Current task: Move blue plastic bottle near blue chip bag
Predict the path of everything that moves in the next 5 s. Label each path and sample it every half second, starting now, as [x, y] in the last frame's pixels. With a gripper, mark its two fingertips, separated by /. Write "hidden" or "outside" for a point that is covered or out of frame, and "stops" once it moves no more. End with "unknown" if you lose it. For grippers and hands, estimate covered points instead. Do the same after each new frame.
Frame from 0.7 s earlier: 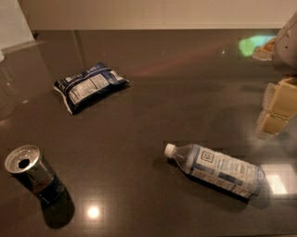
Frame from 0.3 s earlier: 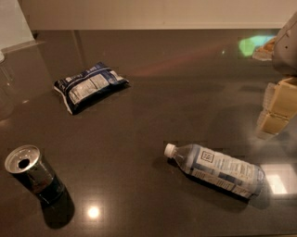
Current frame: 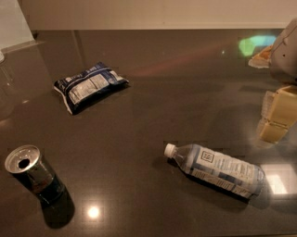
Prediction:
blue plastic bottle: [218, 170] [218, 170] [218, 170] [218, 170] [218, 170] [218, 170] [218, 170] [218, 163] [207, 140] [190, 116] [169, 103]
robot gripper: [264, 144]/[250, 64] [260, 171]/[241, 84] [250, 198]/[232, 104] [233, 209]/[221, 117] [224, 216]/[217, 126] [220, 212]/[215, 136] [218, 194]/[214, 151] [219, 183]/[214, 145] [207, 158]/[205, 122] [191, 133]/[192, 99] [170, 119]/[173, 87]

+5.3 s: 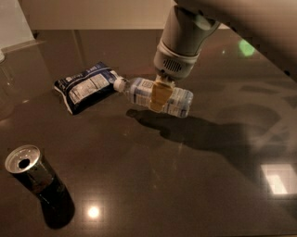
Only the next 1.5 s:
blue plastic bottle: [155, 96] [140, 90] [127, 87] [126, 90]
robot gripper: [155, 111]/[159, 81] [140, 104]/[144, 75] [128, 101]/[132, 74] [126, 103]/[130, 76]

